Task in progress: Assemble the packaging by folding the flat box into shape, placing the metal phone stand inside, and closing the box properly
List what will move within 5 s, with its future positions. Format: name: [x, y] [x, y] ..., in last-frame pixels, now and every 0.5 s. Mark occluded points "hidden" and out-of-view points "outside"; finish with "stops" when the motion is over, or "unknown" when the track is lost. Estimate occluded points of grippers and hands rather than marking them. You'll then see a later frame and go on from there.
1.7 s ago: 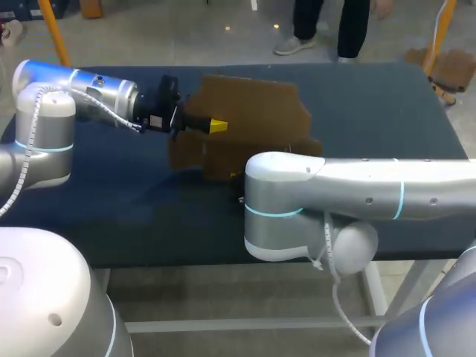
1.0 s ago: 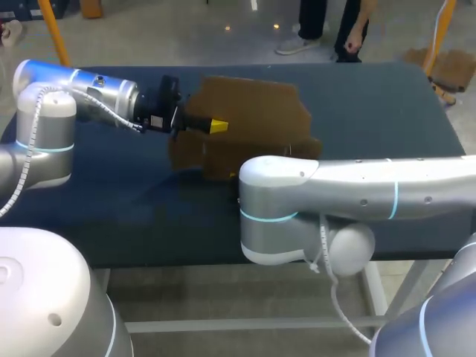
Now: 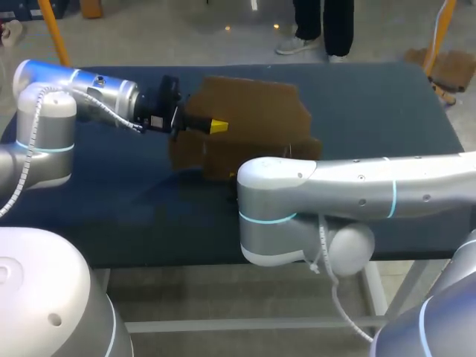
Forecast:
robot's right gripper: [237, 175] [237, 175] [237, 175] [237, 175] [236, 175] [236, 175] [238, 172] [245, 178] [270, 183] [291, 190] [307, 194]

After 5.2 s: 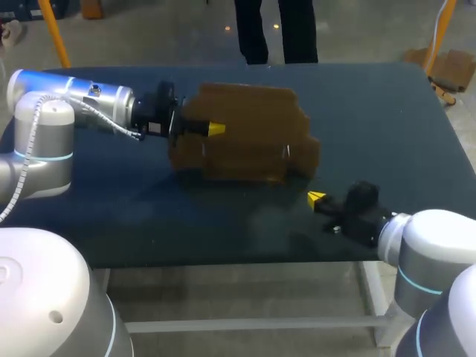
robot's right gripper: [316, 198] [341, 198] [348, 195] [349, 183] [337, 169] [325, 159] [315, 157] [311, 159] [310, 161] [307, 164] [301, 167]

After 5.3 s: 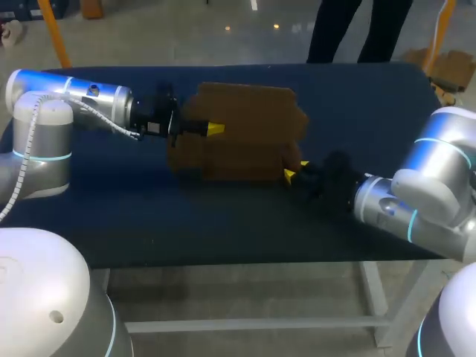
robot's right gripper: [295, 170] [290, 172] [281, 175] [281, 179] [293, 184] [305, 182] [307, 172] [298, 166] [291, 162] [288, 163] [286, 160]

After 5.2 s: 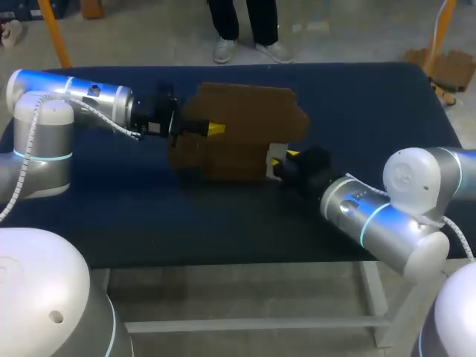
cardboard box: [238, 132] [238, 132] [237, 132] [237, 133] [237, 140] [237, 143] [240, 135] [244, 132] [247, 132] [251, 132] [255, 130]
robot's left gripper: [218, 126] [218, 126] [217, 126] [216, 126] [216, 120] [204, 124] [187, 131] [174, 133] [156, 131] [143, 130] [132, 126]
robot's right gripper: [284, 158] [281, 156] [281, 157] [283, 157] [284, 154] [285, 152] [285, 145] [285, 144] [284, 146] stops

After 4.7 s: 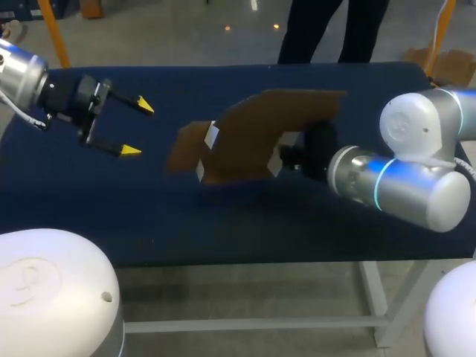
cardboard box: [252, 135] [257, 127] [261, 119] [268, 109] [276, 101] [284, 100] [276, 100] [266, 107] [257, 115] [250, 127] [247, 140]
robot's left gripper: [139, 130] [128, 122] [128, 121] [121, 118] [121, 117] [125, 118] [124, 120] [119, 122] [121, 119] [120, 127] [121, 129]
robot's right gripper: [285, 149] [286, 147] [285, 147] [293, 142] [297, 144] [304, 146] [305, 149] [308, 151] [305, 155] [300, 167] [300, 175]

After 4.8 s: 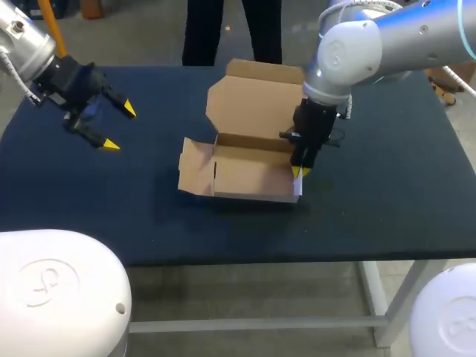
cardboard box: [248, 136] [246, 146] [244, 155] [243, 156] [239, 157] [235, 156] [233, 153] stops
robot's right gripper: [301, 174] [300, 180] [301, 186] [300, 186] [295, 185] [290, 183] [288, 180] [286, 179] stops

